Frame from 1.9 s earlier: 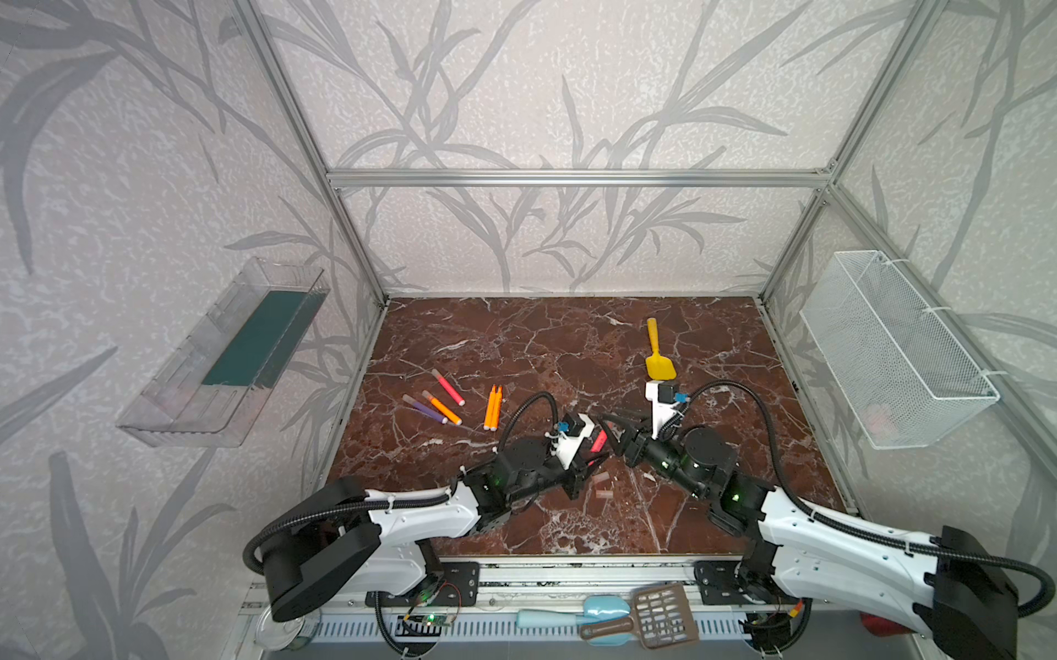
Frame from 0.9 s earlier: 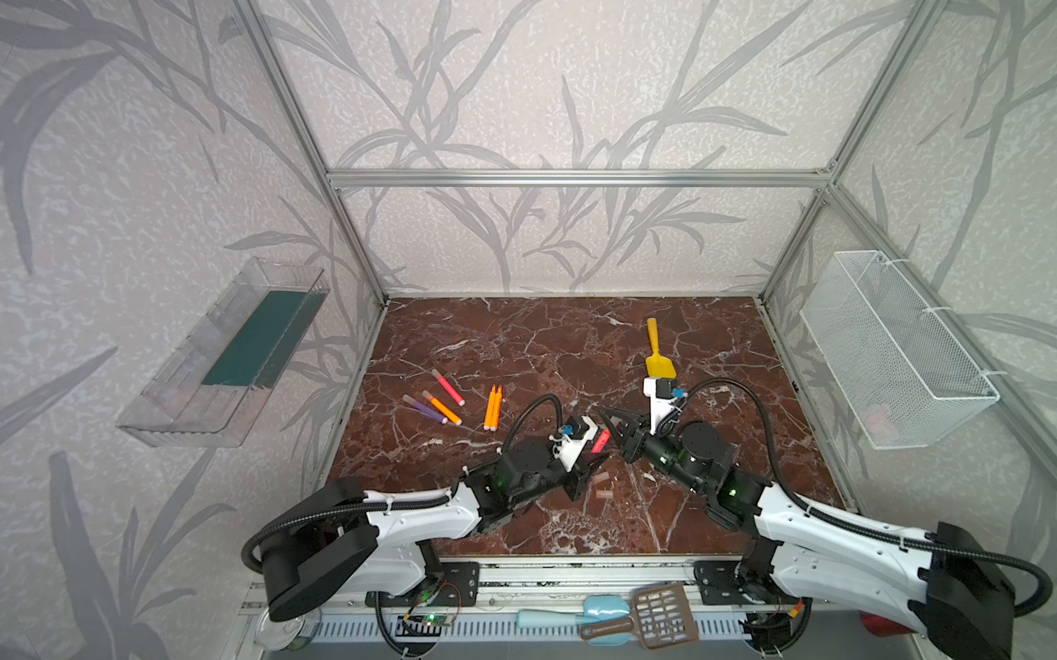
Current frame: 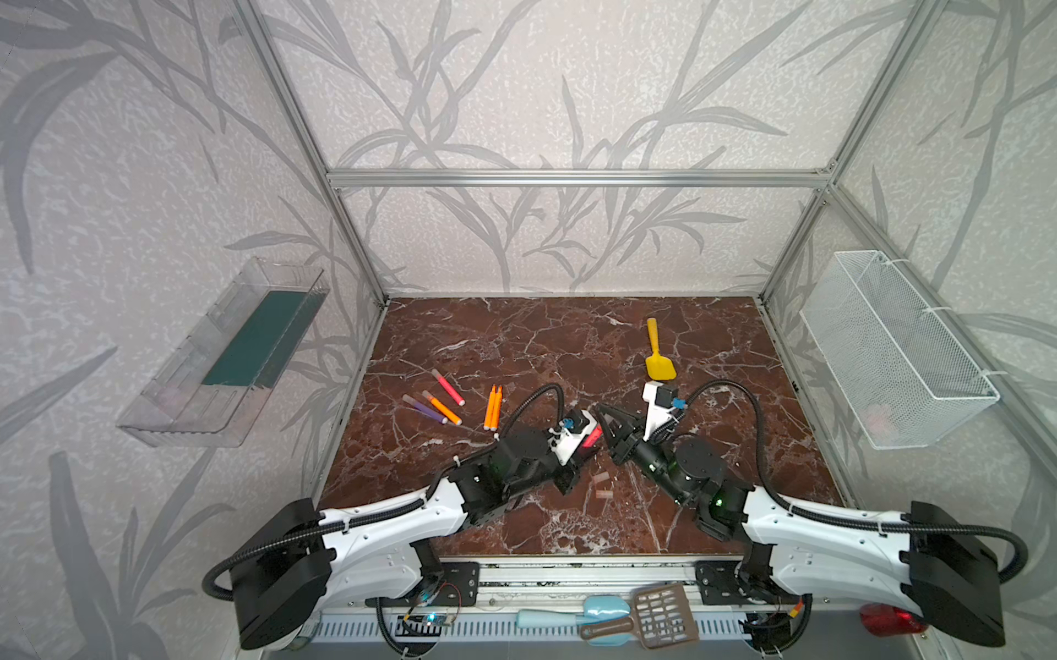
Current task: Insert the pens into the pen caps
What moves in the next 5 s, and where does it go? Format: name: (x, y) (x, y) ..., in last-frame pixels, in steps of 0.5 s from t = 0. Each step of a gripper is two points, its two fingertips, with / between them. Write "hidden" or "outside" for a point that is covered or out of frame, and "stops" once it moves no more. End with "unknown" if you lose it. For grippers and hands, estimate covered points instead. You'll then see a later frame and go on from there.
pink pen: (591, 439) (579, 437) (571, 436) (563, 440) (560, 457) (570, 446) (563, 437) (556, 436) (555, 436) (527, 407) (486, 382)
left gripper: (585, 442)/(595, 449) (573, 440)/(583, 448) (564, 439)/(574, 448) (556, 442)/(566, 450) (553, 457)/(561, 467) (563, 447)/(571, 457) (557, 437)/(565, 447) (550, 437)/(558, 446) (548, 437)/(557, 446) (523, 414)/(534, 416) (483, 392)/(496, 391)
right gripper: (595, 413)/(603, 406) (582, 413)/(590, 405) (573, 412)/(581, 405) (566, 419)/(575, 411) (566, 439)/(573, 431) (576, 426)/(583, 417) (565, 416)/(573, 408) (555, 416)/(563, 408) (555, 413)/(563, 406) (568, 433)/(585, 429) (621, 427)/(642, 422)

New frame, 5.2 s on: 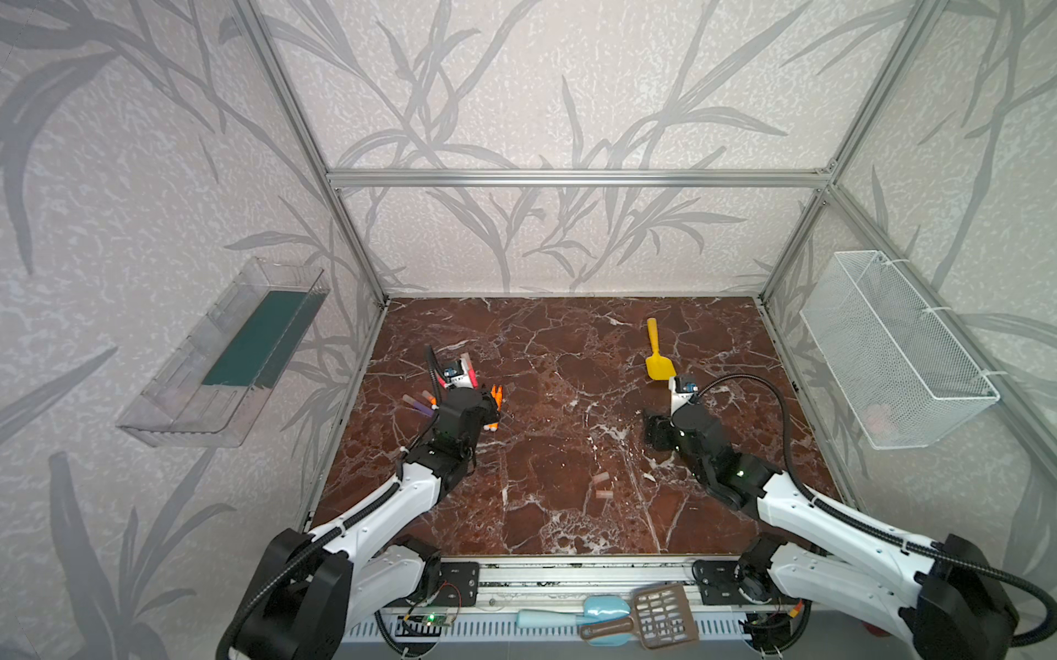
pink pen: (471, 376) hidden hidden hidden hidden (464, 398) stops
left gripper: (469, 386)/(481, 384) (459, 389)/(472, 386) (462, 394)/(475, 391) (460, 398)/(473, 394) (455, 396)/(473, 390) (449, 385)/(469, 377) (446, 386)/(471, 382) (463, 399)/(489, 396) (492, 409)/(515, 407) stops
right gripper: (646, 419)/(666, 414) (662, 418)/(682, 413) stops

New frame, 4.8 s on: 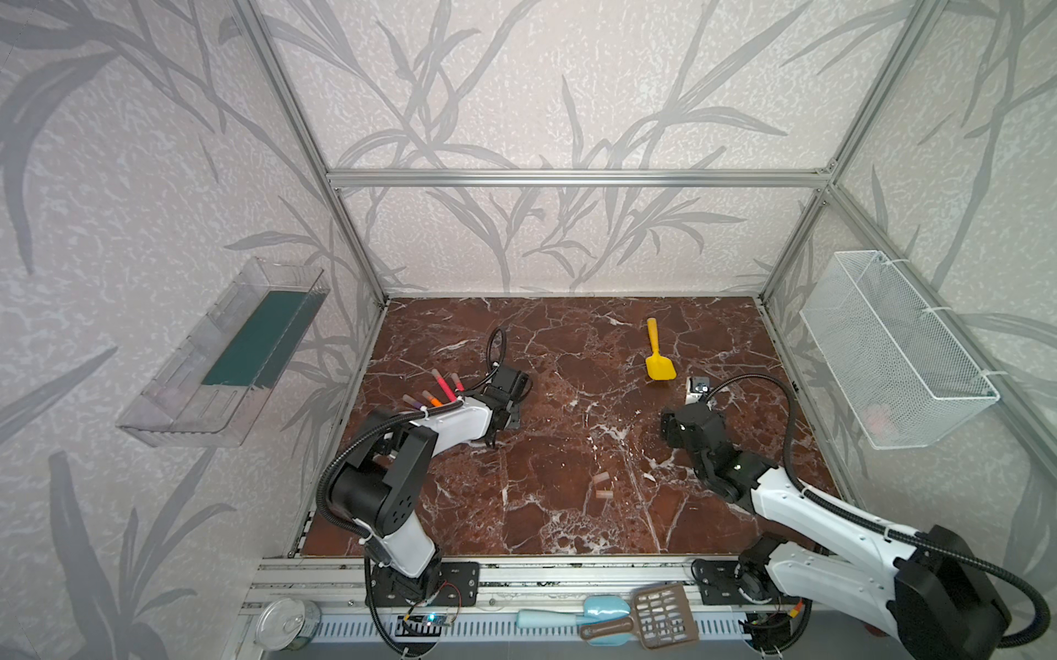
orange pen: hidden hidden hidden (552, 398) (586, 417) (608, 431) (609, 431) (608, 431) (606, 431) (598, 425) (551, 399)
left gripper: (494, 414)/(514, 414) (494, 414)/(509, 414) (494, 414)/(505, 414) (543, 406)/(553, 409) (576, 426)/(586, 431) (595, 437)/(603, 446) (596, 437)/(604, 446) (595, 438)/(603, 446) (595, 439)/(603, 446) (587, 433)/(596, 440) (546, 409)/(556, 410)
right gripper: (662, 416)/(682, 411) (662, 416)/(682, 411) (662, 416)/(682, 411) (651, 411)/(672, 409) (609, 421)/(634, 417) (601, 422)/(626, 419) (603, 421)/(626, 417) (605, 423)/(626, 417) (605, 423)/(624, 418) (602, 426)/(624, 421) (605, 441)/(630, 437)

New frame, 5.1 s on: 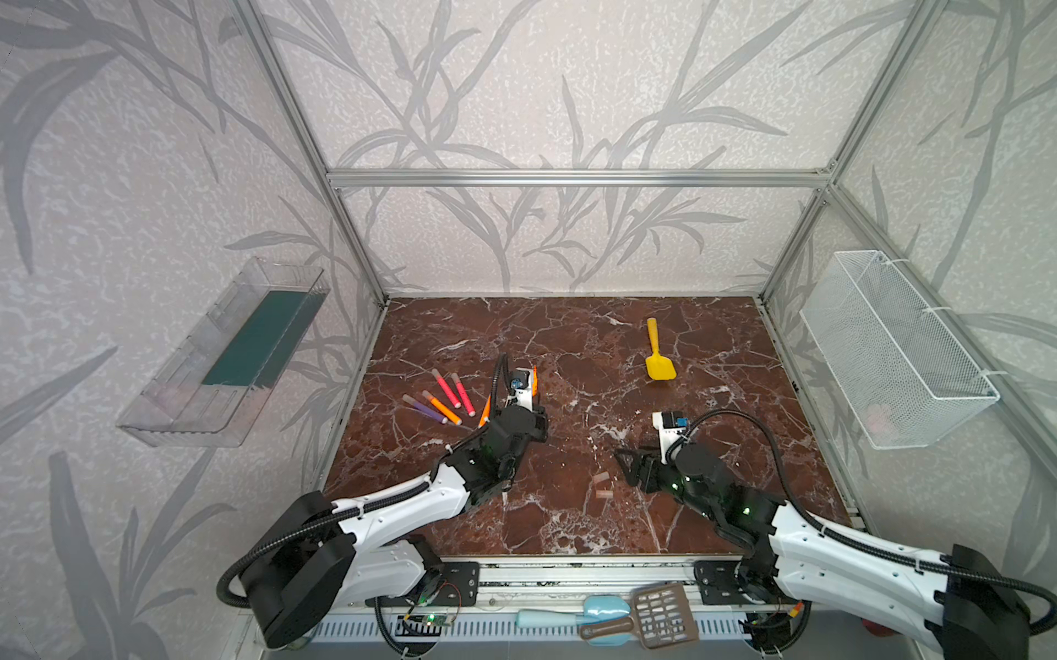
orange pen: (533, 391) (534, 394) (535, 396) (534, 398) (533, 399) (530, 400) (527, 402) (533, 404) (556, 415) (595, 445) (603, 449)
translucent pen cap: (601, 479) hidden hidden hidden hidden hidden hidden hidden (632, 418) (647, 400) (629, 401)
left gripper: (528, 403)/(540, 403) (529, 405)/(541, 405) (530, 407)/(541, 407) (529, 408)/(541, 408) (528, 410)/(539, 410) (525, 412)/(537, 412) (522, 413)/(534, 413) (528, 415)/(539, 417) (549, 424)/(560, 428) (587, 451)/(596, 458) (594, 453)/(603, 461)
right gripper: (614, 452)/(637, 449) (601, 463)/(622, 457) (588, 473)/(608, 466) (572, 476)/(592, 469) (567, 480)/(587, 471) (578, 485)/(593, 475) (585, 483)/(595, 475) (599, 462)/(609, 455) (629, 421)/(637, 416) (645, 404)/(653, 398) (627, 404)/(634, 397)

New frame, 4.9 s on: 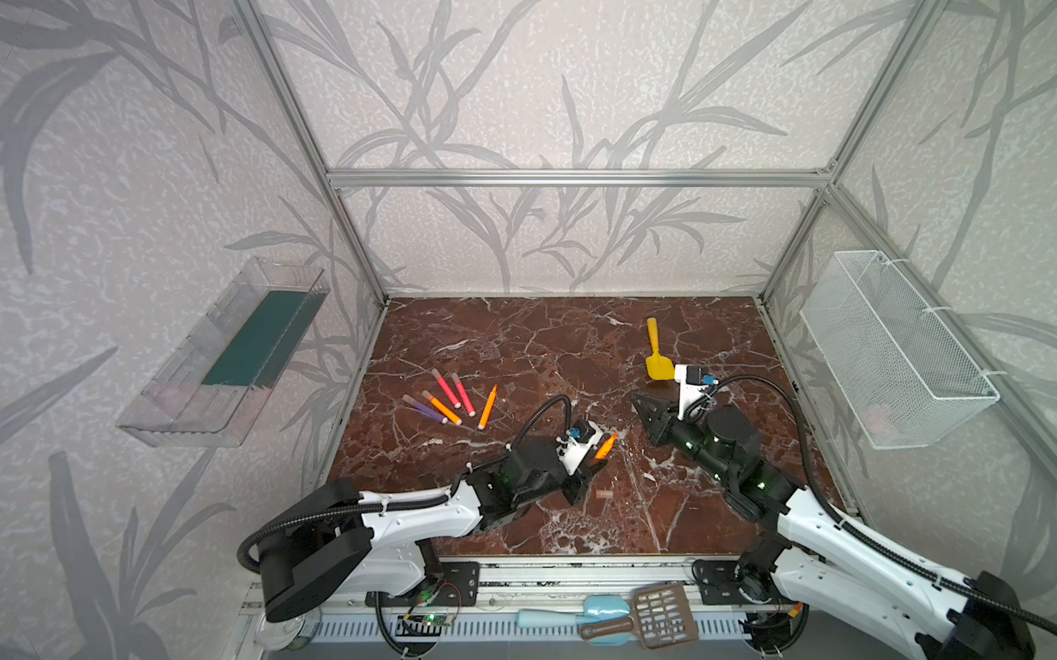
orange pen: (603, 450) (603, 442) (603, 442) (603, 442) (601, 437) (595, 429) (588, 422) (584, 415) (593, 425) (598, 440) (601, 437)
translucent pen cap: (631, 398) (621, 414) (618, 413) (614, 416) (611, 414) (602, 408) (594, 401) (589, 395) (600, 407) (608, 426) hidden
left gripper: (595, 454)/(603, 462) (593, 449)/(603, 455) (593, 449)/(603, 455) (593, 449)/(603, 455) (593, 444)/(603, 450) (586, 437)/(597, 442) (580, 431)/(591, 435) (577, 425)/(589, 428) (585, 433)/(597, 438) (591, 444)/(601, 450) (593, 442)/(603, 449)
right gripper: (629, 401)/(636, 394) (619, 416)/(626, 409) (616, 414)/(623, 408) (613, 417)/(619, 411) (608, 415)/(617, 409) (602, 419)/(615, 413) (596, 422)/(614, 417) (595, 425)/(616, 420) (601, 421)/(623, 416) (598, 419)/(620, 414) (603, 417)/(612, 412)

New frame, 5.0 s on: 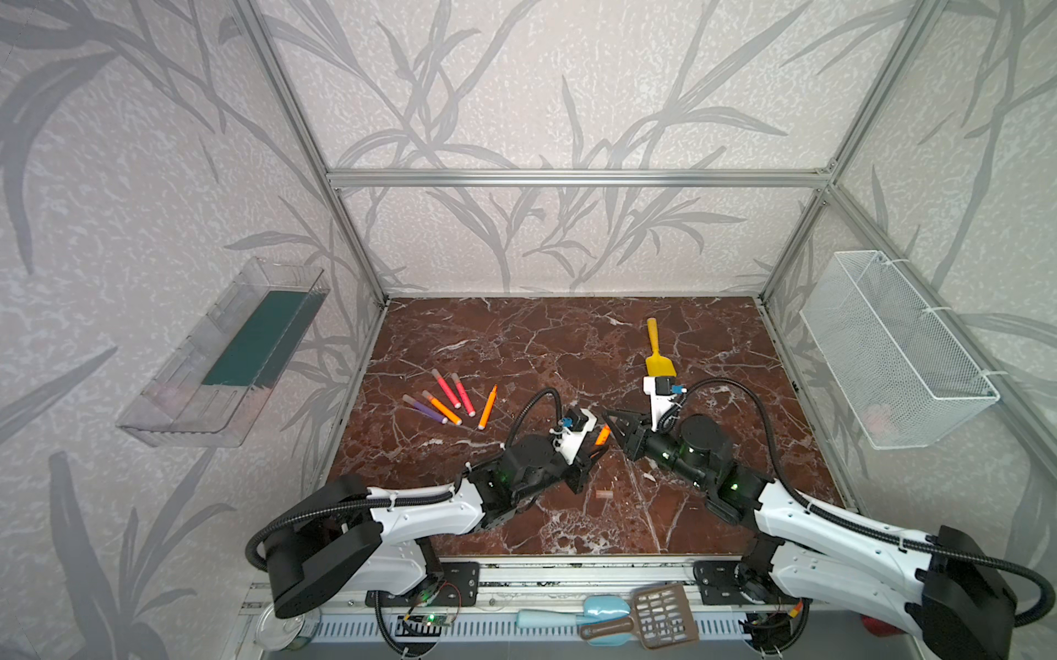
orange pen: (601, 437) (596, 436) (590, 433) (582, 432) (576, 432) (576, 436) (565, 434) (563, 437) (561, 429) (563, 431) (547, 404)
left gripper: (593, 442)/(603, 449) (589, 440)/(599, 447) (583, 437)/(593, 444) (576, 435)/(586, 443) (570, 435)/(579, 443) (570, 438)/(578, 446) (559, 435)/(567, 444) (557, 439)/(565, 447) (555, 431)/(563, 439) (557, 432)/(565, 441) (542, 411)/(553, 414)
right gripper: (603, 417)/(613, 413) (600, 415)/(607, 410) (593, 412)/(601, 407) (585, 411)/(593, 405) (579, 412)/(587, 406) (581, 420)/(589, 414) (572, 419)/(580, 412) (568, 424)/(576, 417) (565, 413)/(573, 406) (565, 414)/(575, 408) (555, 452)/(580, 449)

